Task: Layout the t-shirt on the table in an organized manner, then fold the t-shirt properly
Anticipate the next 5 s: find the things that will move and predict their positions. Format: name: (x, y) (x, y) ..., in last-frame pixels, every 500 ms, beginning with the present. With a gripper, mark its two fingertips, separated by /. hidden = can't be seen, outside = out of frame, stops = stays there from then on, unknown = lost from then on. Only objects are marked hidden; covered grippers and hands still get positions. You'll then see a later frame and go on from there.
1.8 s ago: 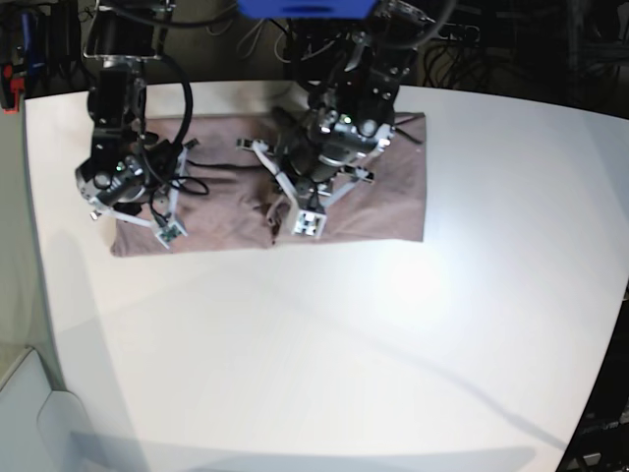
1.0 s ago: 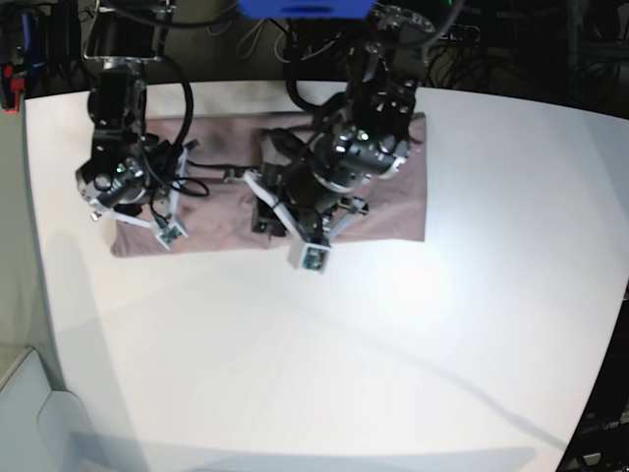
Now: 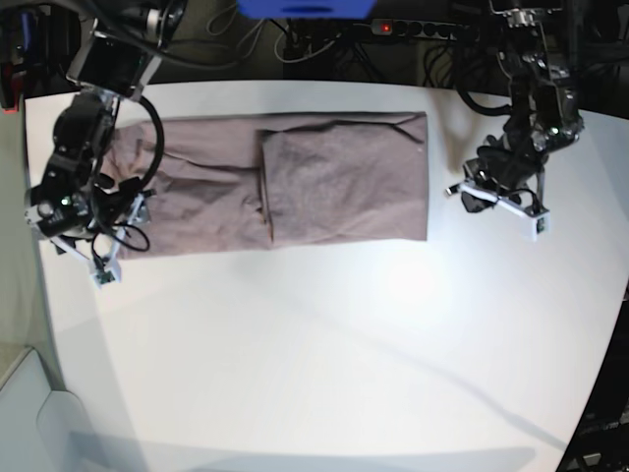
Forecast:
mauve t-shirt: (271, 184) (272, 185) (273, 187) (269, 184) (265, 183) (273, 184) (300, 186) (313, 187) (317, 182) stops
robot's left gripper: (471, 209)/(468, 210) (471, 211)/(468, 212) (470, 202)/(466, 204) (456, 190)/(456, 190) (439, 205)/(438, 205) (431, 207)/(431, 207) (427, 208)/(427, 208) (426, 206)/(426, 207) (421, 196)/(421, 196) stops
robot's right gripper: (136, 215)/(95, 227) (143, 202)/(105, 209) (142, 209)/(138, 209) (133, 203)/(128, 204) (114, 213)/(109, 214) (174, 220)/(168, 222) (264, 230)/(260, 233) (323, 217)/(320, 222) (361, 220)/(358, 225) (387, 192)/(386, 198) (417, 163)/(406, 197)

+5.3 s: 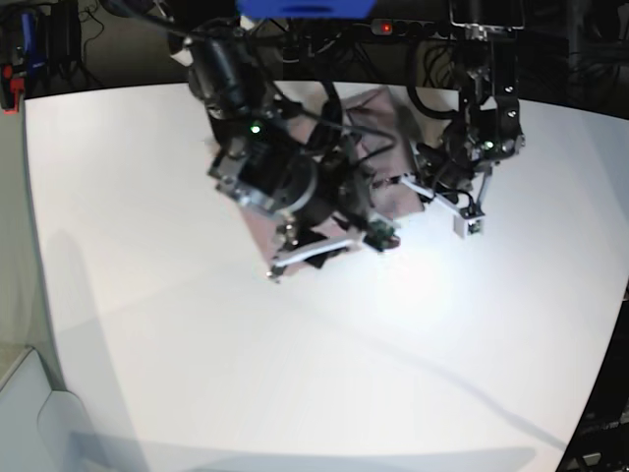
robot's left gripper: (420, 196)/(420, 196) (421, 194)/(421, 194) (445, 182)/(445, 182) (452, 178)/(452, 179) (444, 192)/(444, 192) (437, 193)/(437, 193) (439, 200)/(439, 200) (444, 203)/(444, 203) stops
robot's right gripper: (361, 219)/(341, 250) (325, 197)/(307, 219) (333, 167)/(303, 205) (368, 135)/(343, 177) (381, 113)/(359, 154) (379, 137)/(373, 148) (378, 153)/(376, 156) (377, 140)/(364, 164) (373, 127)/(354, 158) (364, 142)/(363, 144) (366, 155)/(364, 157)

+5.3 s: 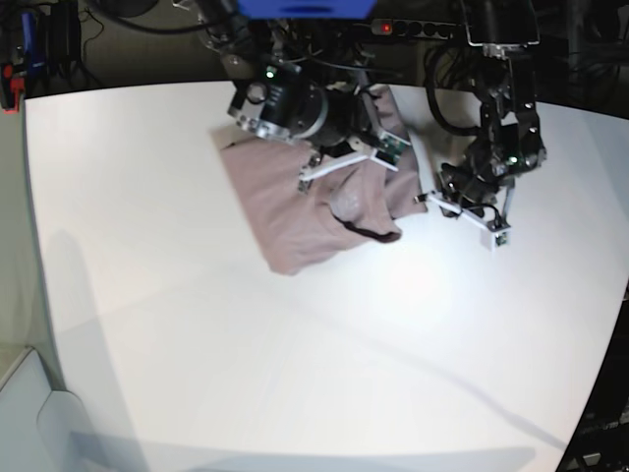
mauve t-shirt: (317, 178) (329, 171) (341, 163) (341, 163) (337, 161) (341, 158) stops
robot's left gripper: (445, 206)/(445, 206) (446, 205)/(446, 205) (457, 200)/(457, 200) (457, 167)/(457, 167) (422, 173)/(422, 173) (423, 178)/(423, 178) (423, 181)/(422, 181) (439, 179)/(439, 179) (443, 179)/(442, 179) (445, 186)/(444, 186) (473, 191)/(473, 191)
robot's right gripper: (380, 139)/(379, 142) (403, 124)/(402, 127) (400, 130)/(399, 133) (403, 130)/(402, 133) (411, 149)/(409, 152) (440, 126)/(439, 129) (439, 114)/(439, 117) (435, 124)/(426, 158) (387, 181)/(366, 220) (249, 202)/(248, 204) (282, 178)/(281, 179)

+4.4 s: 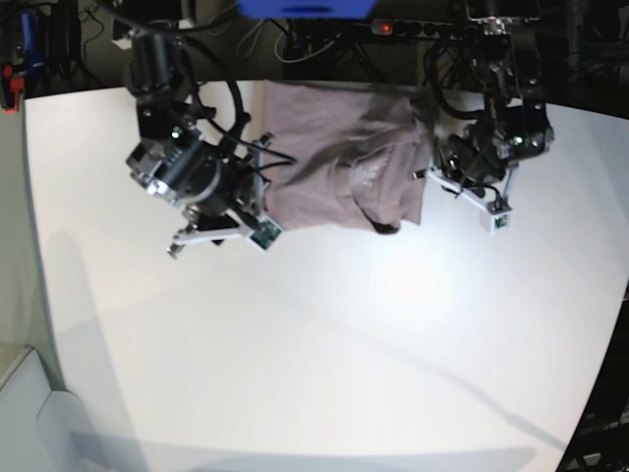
mauve t-shirt: (341, 156) (341, 156) (345, 156) (349, 156) (351, 159) (354, 163) (364, 174) (323, 196) (290, 217) (288, 226) (289, 229)
robot's left gripper: (444, 186)/(444, 186) (466, 192)/(466, 192) (473, 174)/(470, 175) (474, 180)/(426, 186) (422, 182)/(380, 185) (404, 187)/(375, 188) (410, 217)/(404, 216) (315, 257)/(312, 251) (275, 263)/(275, 256) (268, 277)/(270, 255) (266, 308)/(268, 265)
robot's right gripper: (258, 213)/(248, 224) (275, 179)/(274, 180) (259, 206)/(258, 207) (245, 193)/(244, 194) (247, 186)/(246, 187) (246, 185)/(245, 186) (188, 200)/(186, 201) (85, 194)/(83, 195) (72, 163)/(71, 164) (77, 154)/(76, 155) (83, 147)/(82, 148)

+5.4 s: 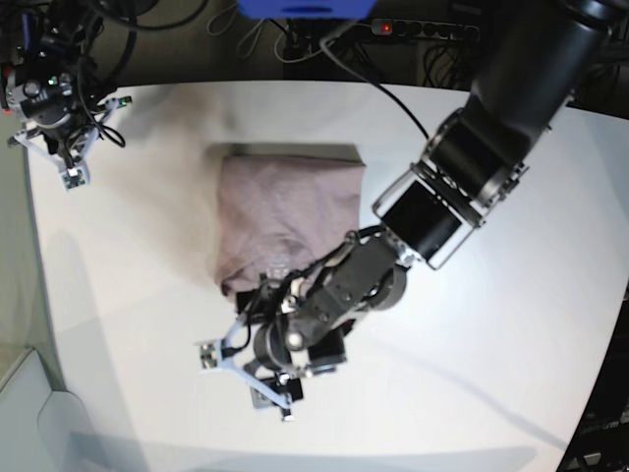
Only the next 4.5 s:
robot's left gripper: (258, 369)/(251, 323) (445, 288)/(417, 255) (568, 142)/(568, 142) (565, 57)/(565, 57) (578, 41)/(578, 41) (577, 38)/(577, 38) (500, 27)/(499, 27) (459, 23)/(459, 23) (410, 21)/(410, 21) (414, 44)/(414, 44)
robot's right gripper: (86, 146)/(85, 147) (124, 140)/(122, 140) (226, 143)/(225, 144) (322, 185)/(321, 186) (339, 173)/(338, 174) (281, 167)/(280, 168) (205, 86)/(204, 87) (224, 8)/(223, 9) outside (239, 9)/(238, 10)

